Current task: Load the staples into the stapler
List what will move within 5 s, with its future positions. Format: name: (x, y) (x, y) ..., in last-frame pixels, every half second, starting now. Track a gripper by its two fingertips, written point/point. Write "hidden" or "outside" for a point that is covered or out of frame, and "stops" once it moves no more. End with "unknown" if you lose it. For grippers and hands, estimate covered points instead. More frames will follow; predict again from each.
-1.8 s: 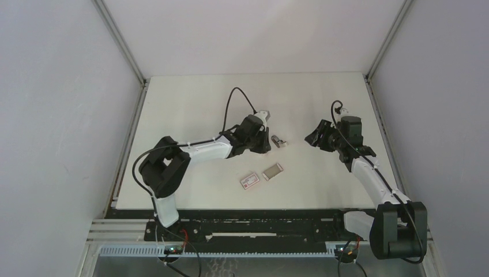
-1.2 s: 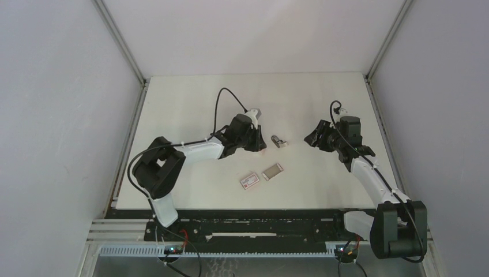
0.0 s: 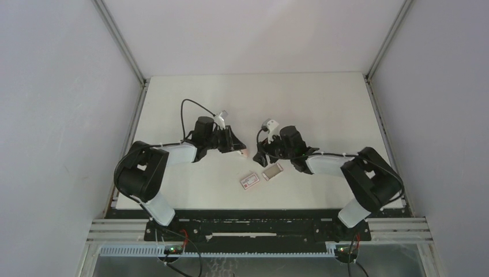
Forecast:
robot's left gripper: (243, 147)/(245, 147) (243, 148)/(245, 148) (243, 149)/(244, 148) (238, 149)/(242, 148) (225, 146)/(237, 145) (225, 150)/(236, 148) (224, 152)/(236, 150) (235, 155)/(246, 152) (238, 150)/(248, 147) (247, 153)/(249, 152) (246, 151)/(250, 150)
robot's right gripper: (253, 158)/(263, 150) (242, 158)/(250, 148) (242, 157)/(244, 153) (244, 159)/(247, 155) (252, 163)/(255, 159) (252, 165)/(256, 158) (251, 161)/(252, 159) (248, 155)/(250, 151) stops

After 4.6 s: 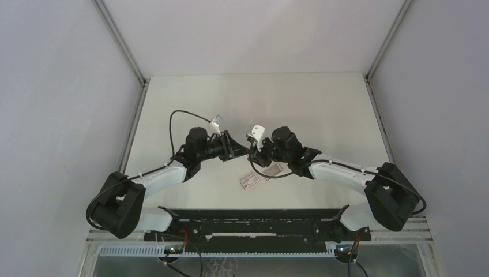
grey-beige stapler: hidden hidden hidden hidden hidden hidden (280, 142) hidden hidden hidden (260, 152)
robot's left gripper: (247, 152)/(250, 151) (245, 153)/(254, 149) (208, 135)/(221, 130) (177, 135)/(194, 128) (177, 139)/(194, 133) (217, 140)/(234, 142) (274, 131)/(290, 143) (281, 135)/(294, 146) (283, 139)/(288, 144) (274, 141)/(277, 143) (265, 150)/(268, 151)
robot's right gripper: (248, 158)/(250, 154) (248, 157)/(250, 152) (249, 151)/(252, 147) (230, 146)/(232, 142) (228, 152)/(238, 141) (261, 125)/(278, 118) (308, 131)/(325, 135) (312, 131)/(329, 136) (313, 130)/(329, 135) (311, 130)/(327, 136) (284, 141)/(299, 139)

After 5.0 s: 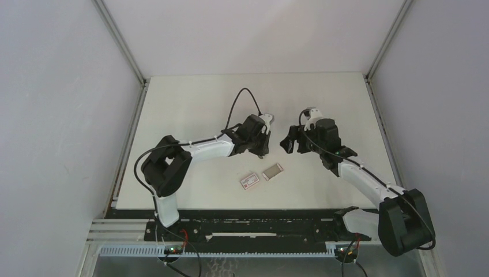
robot's left gripper: (265, 150)/(267, 151) (263, 148)/(265, 149) (257, 149)/(259, 149) (257, 151)/(259, 152) (250, 146)/(256, 146) (234, 141)/(246, 142) (235, 149)/(247, 148) (236, 148)/(248, 147) (238, 153)/(250, 151) (246, 151)/(256, 148) (251, 150)/(251, 150)
robot's right gripper: (282, 143)/(297, 140) (271, 153)/(285, 147) (259, 163)/(270, 153) (253, 159)/(258, 153) (255, 159)/(257, 156) (257, 161)/(260, 158) (258, 162)/(260, 159) (253, 164)/(259, 157) (254, 163)/(257, 159) stops

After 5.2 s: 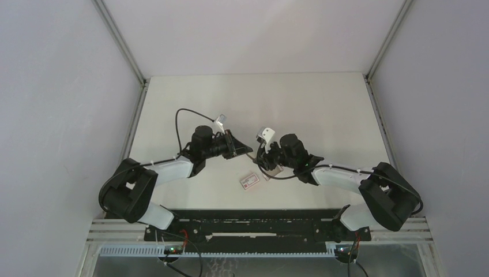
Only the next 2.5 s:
grey-beige stapler: (254, 157) (252, 147) (250, 138) (249, 134) stops
robot's left gripper: (251, 150)/(251, 150) (219, 138)/(232, 135) (181, 138)/(196, 129) (174, 138)/(190, 129) (141, 151)/(156, 137) (144, 150)/(162, 139)
robot's right gripper: (254, 160)/(257, 156) (260, 150)/(263, 147) (248, 134)/(252, 131) (245, 137)/(257, 131) (286, 121)/(304, 119) (329, 136)/(348, 142)

